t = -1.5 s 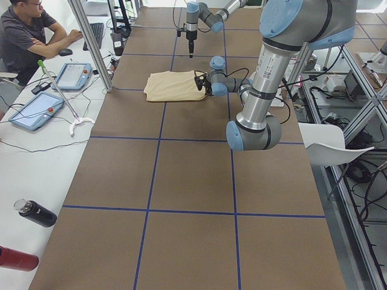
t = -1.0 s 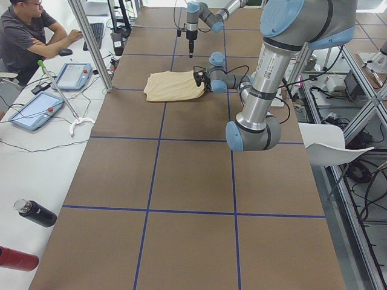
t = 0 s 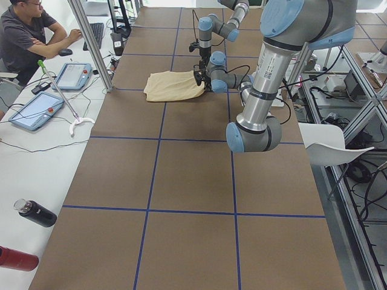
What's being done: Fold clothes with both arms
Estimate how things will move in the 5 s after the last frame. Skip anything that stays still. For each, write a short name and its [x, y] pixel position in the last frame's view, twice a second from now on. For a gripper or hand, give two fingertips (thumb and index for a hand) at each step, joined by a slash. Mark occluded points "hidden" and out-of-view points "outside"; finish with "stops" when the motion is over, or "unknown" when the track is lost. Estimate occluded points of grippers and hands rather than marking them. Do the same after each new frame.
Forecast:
pale yellow shirt: [175, 86] [175, 86] [175, 86] [175, 86] [175, 86] [175, 86] [175, 86] [175, 86] [176, 86] [176, 86] [187, 87]
robot's left gripper: [205, 89]/[205, 88] [205, 89]/[205, 88] [205, 89]/[205, 88] [205, 89]/[205, 88] [205, 89]/[205, 89] [206, 90]/[205, 89] [206, 90]/[205, 89] [206, 90]/[205, 89] [206, 89]/[205, 89] [206, 87]/[206, 87] [220, 84]/[219, 84]
robot's right gripper: [203, 74]/[208, 68] [208, 78]/[213, 71] [209, 79]/[215, 72] [210, 80]/[215, 73] [209, 80]/[215, 74] [209, 80]/[214, 75] [209, 81]/[214, 75] [211, 79]/[212, 77] [211, 78]/[211, 78] [210, 74]/[211, 74] [215, 69]/[215, 69]

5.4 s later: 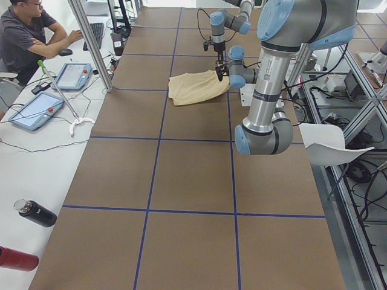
pale yellow shirt: [198, 88] [196, 88] [191, 89] [188, 90] [186, 90] stops
robot's left gripper: [231, 83]/[231, 82] [222, 79]/[222, 78] [202, 83]/[202, 82] [184, 88]/[184, 87] [180, 92]/[179, 92] [177, 94]/[177, 93] [177, 95]/[177, 94] [170, 101]/[169, 92] [171, 105]/[170, 92] stops
robot's right gripper: [222, 68]/[222, 68] [209, 65]/[209, 65] [193, 69]/[193, 69] [179, 75]/[179, 74] [174, 76]/[174, 76] [172, 78]/[172, 78] [172, 79]/[172, 79] [171, 80]/[172, 76] [178, 85]/[178, 78] [185, 92]/[183, 85] [174, 94]/[172, 86]

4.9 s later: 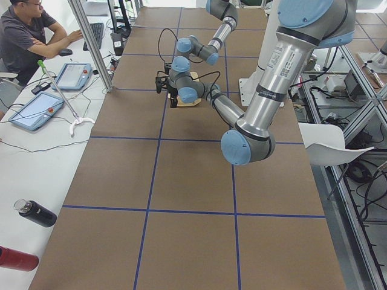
hand (as seen in the image) on the left: [36, 40]/[31, 39] [36, 40]/[31, 39] [40, 41]/[39, 42] [45, 43]/[47, 46] [41, 58]/[44, 61] [37, 68]/[40, 71] [35, 71]/[37, 74] [32, 74]/[35, 78] [37, 68]/[40, 73] [42, 60]/[45, 67] [45, 61]/[49, 67]
hand (as seen in the image) on the right: [79, 37]/[83, 34] [79, 37]/[83, 34] [66, 40]/[69, 39] [51, 42]/[54, 44] [50, 44]/[53, 45] stops
robot's left gripper: [172, 107]/[170, 94] [172, 107]/[170, 94] [170, 109]/[168, 95] [162, 121]/[164, 107] [150, 135]/[152, 120] [148, 146]/[149, 130] [148, 163]/[152, 147] [144, 193]/[154, 176] [156, 209]/[163, 187] stops
robot's right gripper: [177, 94]/[175, 86] [167, 92]/[166, 83] [161, 84]/[160, 76] [155, 59]/[154, 50] [156, 35]/[155, 29] [161, 29]/[160, 23] [169, 24]/[168, 17] [172, 16]/[172, 9] [176, 12]/[177, 7] [181, 13]/[181, 7] [182, 7]/[183, 2]

